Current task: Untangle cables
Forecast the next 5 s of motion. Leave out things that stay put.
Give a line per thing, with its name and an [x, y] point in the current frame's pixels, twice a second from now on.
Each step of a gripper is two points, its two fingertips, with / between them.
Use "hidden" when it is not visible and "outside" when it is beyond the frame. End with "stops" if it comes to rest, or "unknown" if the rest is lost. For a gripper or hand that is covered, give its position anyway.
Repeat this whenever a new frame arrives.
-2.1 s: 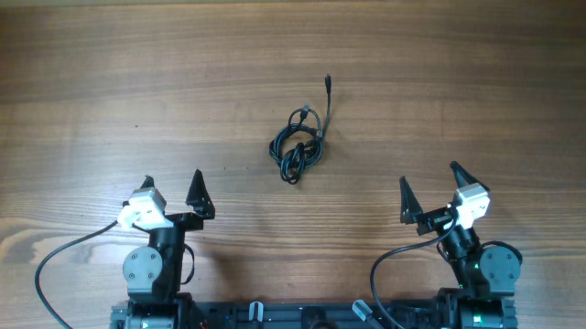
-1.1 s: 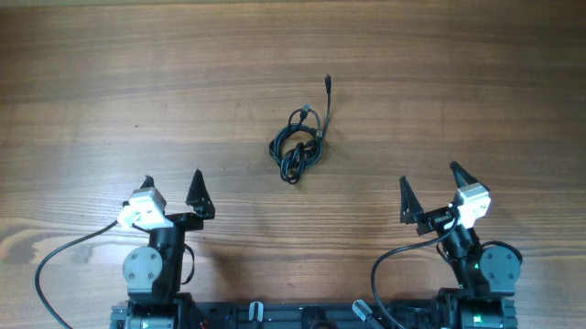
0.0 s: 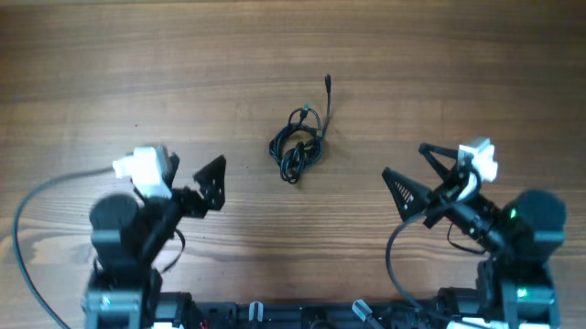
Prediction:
black cable bundle: [299, 144] [299, 144] [299, 144] [299, 144] [299, 144] [299, 145] [296, 145] [293, 141] [290, 123] [287, 97] [289, 107]
robot's left gripper: [179, 155]/[223, 156] [196, 138]/[235, 128] [251, 164]/[289, 158] [269, 165]/[310, 162] [275, 165]/[316, 163] [275, 158]/[314, 155] [290, 161]/[298, 160] [294, 162]/[295, 162] [269, 110]/[270, 109] [272, 101]/[272, 100] [273, 102]/[273, 100]
robot's right gripper: [386, 169]/[419, 146] [391, 136]/[424, 120] [384, 134]/[413, 132] [383, 135]/[412, 134] [383, 135]/[412, 134] [383, 135]/[412, 134] [383, 136]/[412, 136] [383, 136]/[413, 136] [383, 134]/[412, 133] [334, 122]/[355, 127] [310, 134]/[327, 137]

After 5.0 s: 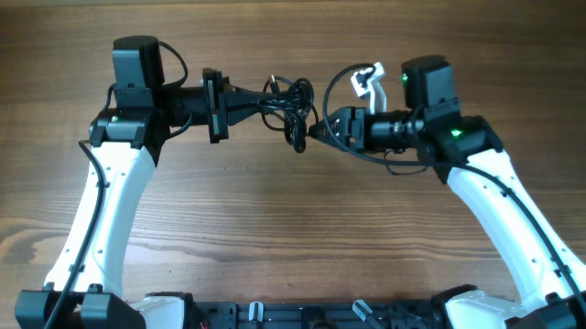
black cable bundle: [289, 107] [288, 106] [286, 105] [284, 106] [283, 122] [270, 154] [255, 169] [262, 157] [270, 149] [278, 151] [286, 154]
robot's left gripper: [273, 102]/[273, 100] [272, 101]/[272, 100] [271, 100]/[271, 98] [270, 98]/[270, 97] [268, 97]/[268, 96] [234, 129]/[235, 128] [226, 136]/[227, 135] [227, 125]/[227, 124] [258, 111]/[258, 109] [265, 113]/[265, 112] [265, 113]/[265, 112]
robot's right gripper: [311, 132]/[328, 135] [304, 137]/[317, 145] [292, 130]/[304, 141] [285, 132]/[290, 138] [296, 143]/[297, 143] [325, 169]/[326, 169] [332, 149]/[333, 149] [326, 162]/[329, 162] [303, 160]/[319, 152] [295, 141]/[306, 133] [300, 137]/[308, 127]

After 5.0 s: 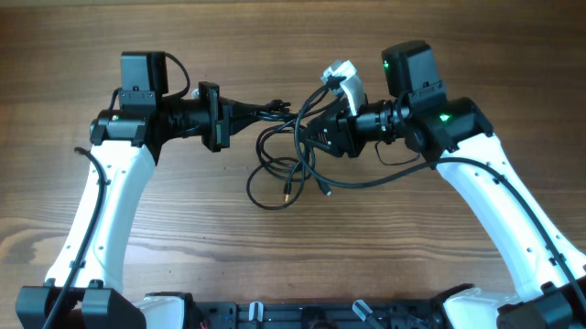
black cable bundle: [286, 154] [284, 152] [282, 150] [282, 149] [279, 151] [271, 149] [273, 150] [303, 154] [321, 154] [289, 154] [259, 153]
robot's left gripper: [265, 113]/[265, 112] [265, 113]/[265, 112] [262, 112]/[262, 110] [264, 113]/[264, 111] [266, 113]/[266, 112] [265, 113]/[265, 112] [265, 113]/[265, 112] [277, 119]/[277, 118] [268, 141]/[269, 139] [226, 144]/[226, 143] [223, 127]/[223, 126]
robot's right gripper: [300, 137]/[308, 127] [304, 136]/[306, 133] [333, 125]/[333, 125] [326, 145]/[340, 138] [306, 150]/[317, 143] [290, 141]/[298, 137] [295, 140]/[295, 140] [337, 142]/[337, 142] [393, 137]/[393, 137] [418, 115]/[422, 116] [309, 157]/[326, 144]

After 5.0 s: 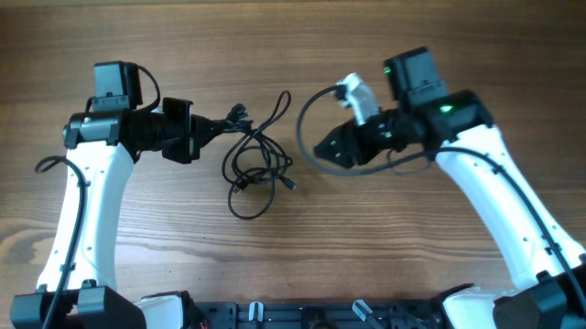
black cable bundle: [258, 154] [264, 153] [267, 153] [281, 142] [298, 124] [305, 111] [294, 113] [283, 115] [276, 108] [281, 104] [294, 122]
robot's left gripper: [223, 128]/[223, 127] [233, 125]/[233, 124] [235, 125]/[235, 124] [231, 126]/[231, 125] [227, 135]/[227, 134] [222, 137]/[222, 136] [222, 122]/[222, 121] [224, 105]/[223, 104] [222, 100]/[222, 100] stops
robot's right gripper: [315, 153]/[332, 142] [293, 165]/[312, 143] [299, 153]/[304, 146] [328, 123]/[328, 123] [419, 74]/[420, 74] [435, 64]/[477, 65] [337, 133]/[371, 122] [305, 147]/[333, 138] [291, 148]/[308, 134] [336, 135]/[336, 135] [382, 119]/[412, 117]

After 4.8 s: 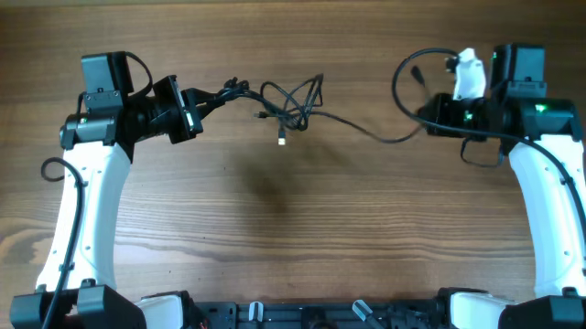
black cable bundle: [298, 107] [287, 154] [281, 157] [280, 160] [301, 129] [283, 162] [278, 165] [288, 151] [298, 148] [304, 152] [326, 125]
robot's left gripper: [223, 101]/[222, 100] [228, 133]/[228, 132] [223, 136]/[223, 135] [223, 136]/[223, 135] [234, 141]/[234, 140] [209, 147]/[209, 146] [207, 147]/[207, 146] [210, 133]/[210, 132] [248, 103]/[249, 102] [254, 104]/[255, 103] [250, 110]/[250, 109]
robot's right gripper: [417, 115]/[421, 115] [335, 137]/[359, 128] [270, 174]/[293, 162] [257, 162]/[258, 162] [370, 82]/[370, 82] [505, 64]/[505, 64] [514, 89]/[514, 89] [410, 108]/[418, 110] [301, 128]/[324, 114] [304, 140]/[306, 139] [358, 62]/[359, 62]

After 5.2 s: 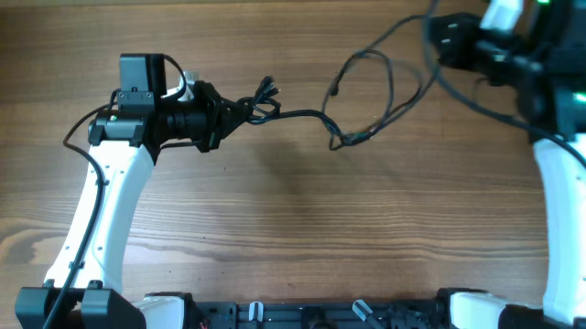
black cable bundle: [348, 102] [375, 99] [374, 101] [331, 117] [316, 136] [313, 129] [308, 128] [323, 113] [327, 116] [321, 132] [321, 138]
robot's left gripper: [249, 113]/[250, 113] [253, 123]/[253, 123] [253, 124]/[253, 123] [249, 128]/[249, 127] [232, 105]/[232, 105] [247, 89]/[248, 89] [246, 90]/[246, 89] [230, 93]/[230, 92] [237, 102]/[237, 101] [244, 99]/[245, 99] [270, 110]/[270, 110]
robot's right gripper: [436, 23]/[436, 23] [549, 38]/[549, 38] [558, 31]/[558, 32] outside [470, 57]/[498, 81] [322, 82]/[346, 93] [286, 101]/[296, 108] [391, 120]/[392, 120] [452, 108]/[453, 109] [406, 90]/[429, 96] [308, 109]/[322, 100]

